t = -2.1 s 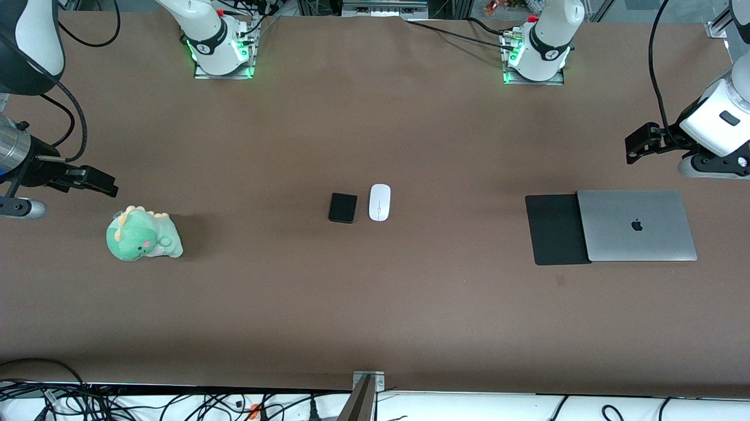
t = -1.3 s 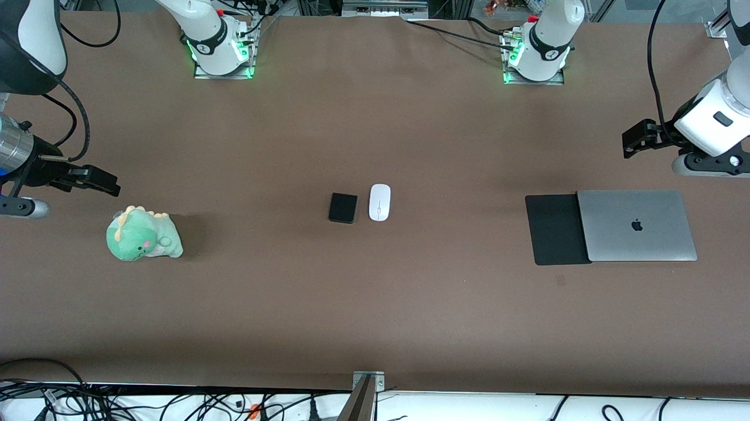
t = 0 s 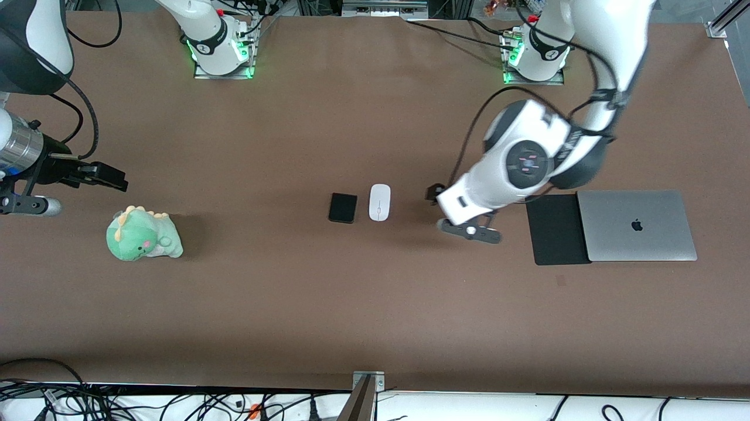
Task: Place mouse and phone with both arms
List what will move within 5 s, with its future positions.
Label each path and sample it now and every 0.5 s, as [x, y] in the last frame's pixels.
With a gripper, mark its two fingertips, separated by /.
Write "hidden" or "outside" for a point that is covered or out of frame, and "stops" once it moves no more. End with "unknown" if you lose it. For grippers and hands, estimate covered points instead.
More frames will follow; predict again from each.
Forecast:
white computer mouse: [380, 202] [380, 202] hidden hidden hidden hidden hidden [559, 213] [558, 215] [556, 218] [554, 221]
robot's left gripper: [436, 201]/[470, 210] [384, 209]/[415, 216] [371, 201]/[400, 206] [365, 202]/[394, 207] [367, 202]/[392, 207] [376, 204]/[395, 207] [436, 210]/[458, 210] [520, 218]/[543, 214] [563, 226]/[585, 225] [540, 225]/[560, 225] [543, 224]/[566, 224]
robot's right gripper: [81, 184]/[124, 187] [85, 182]/[127, 186] [94, 184]/[137, 186] [103, 184]/[145, 186] [108, 184]/[149, 187] [126, 183]/[166, 187] [170, 189]/[208, 194] [233, 200]/[268, 208] [294, 206]/[328, 213] [326, 205]/[358, 209] [327, 207]/[357, 209]

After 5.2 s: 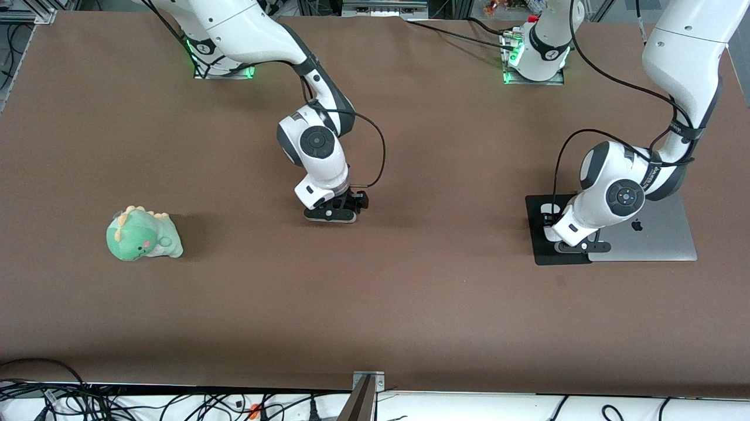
small black phone: [342, 208] [342, 208] [342, 208] [333, 213] [277, 224] [230, 233] [221, 234] stops
robot's left gripper: [541, 224]/[571, 224] [561, 218]/[599, 219] [610, 191]/[659, 194] [637, 178]/[691, 181] [635, 186]/[690, 188] [638, 161]/[690, 162] [629, 151]/[679, 152] [630, 151]/[681, 152] [627, 153]/[677, 154] stops
robot's right gripper: [328, 208]/[358, 210] [326, 210]/[355, 211] [328, 211]/[353, 212] [311, 213]/[337, 214] [250, 235]/[277, 232] [216, 238]/[241, 235] [208, 238]/[233, 234] [200, 235]/[231, 232] [142, 213]/[178, 212] [73, 170]/[112, 171] [26, 151]/[69, 154]

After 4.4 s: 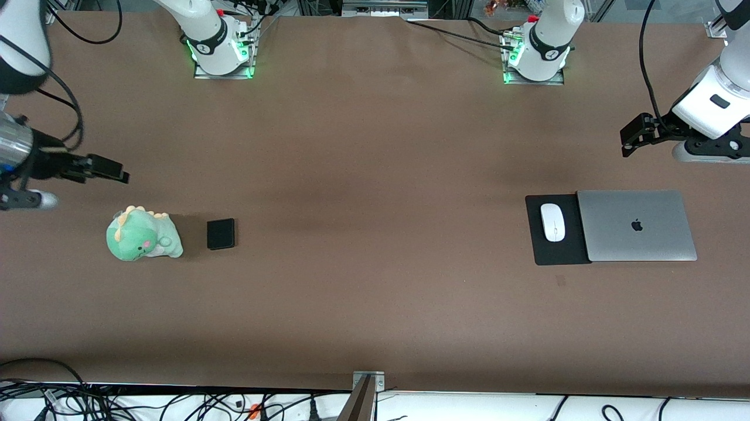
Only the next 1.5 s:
robot's right gripper: [86, 178]/[124, 178] [27, 152]/[70, 154] [28, 156]/[72, 159] [27, 172]/[72, 175]

